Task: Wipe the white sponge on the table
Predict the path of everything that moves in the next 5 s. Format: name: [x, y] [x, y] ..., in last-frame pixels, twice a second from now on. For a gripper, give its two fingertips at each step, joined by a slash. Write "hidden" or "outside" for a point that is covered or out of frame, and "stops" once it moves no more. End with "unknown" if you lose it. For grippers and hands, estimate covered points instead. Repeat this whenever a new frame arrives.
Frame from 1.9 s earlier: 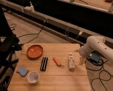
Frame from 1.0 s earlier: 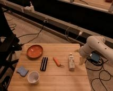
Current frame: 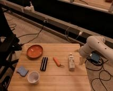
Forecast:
robot's right gripper: [79, 65]/[75, 53] [76, 62]/[71, 51] [63, 62]/[57, 52] [60, 63]/[52, 53] [55, 61]/[48, 51] [45, 61]/[36, 53] [37, 63]/[26, 57] [37, 64]/[26, 57] [34, 67]/[23, 61] [31, 71]/[20, 66] [30, 72]/[19, 67]

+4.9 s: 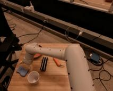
light blue sponge: [22, 71] [22, 71] [22, 71] [22, 71] [23, 70] [27, 69] [30, 67] [29, 66] [27, 70] [25, 72] [25, 70]
robot's right gripper: [30, 72]/[19, 67] [29, 73]/[18, 68] [28, 75]/[18, 69] [26, 74]/[20, 71] [23, 72]/[23, 72] [26, 74]/[26, 73] [33, 71]/[32, 71] [31, 67]/[30, 67] [26, 71]/[25, 71] [31, 75]/[30, 74] [36, 69]/[35, 69]

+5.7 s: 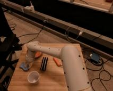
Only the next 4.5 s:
light blue sponge: [24, 66] [25, 68] [29, 65] [27, 64] [25, 66] [28, 68] [30, 63] [25, 64] [23, 68] [28, 68]
robot's right gripper: [28, 68]/[27, 68] [28, 71]/[27, 70] [34, 66]/[34, 66] [30, 64]/[30, 64] [26, 68]/[26, 68] [31, 71]/[30, 70] [34, 65]/[33, 64] [29, 64]/[28, 64] [25, 70]/[25, 69] [31, 70]/[30, 70]

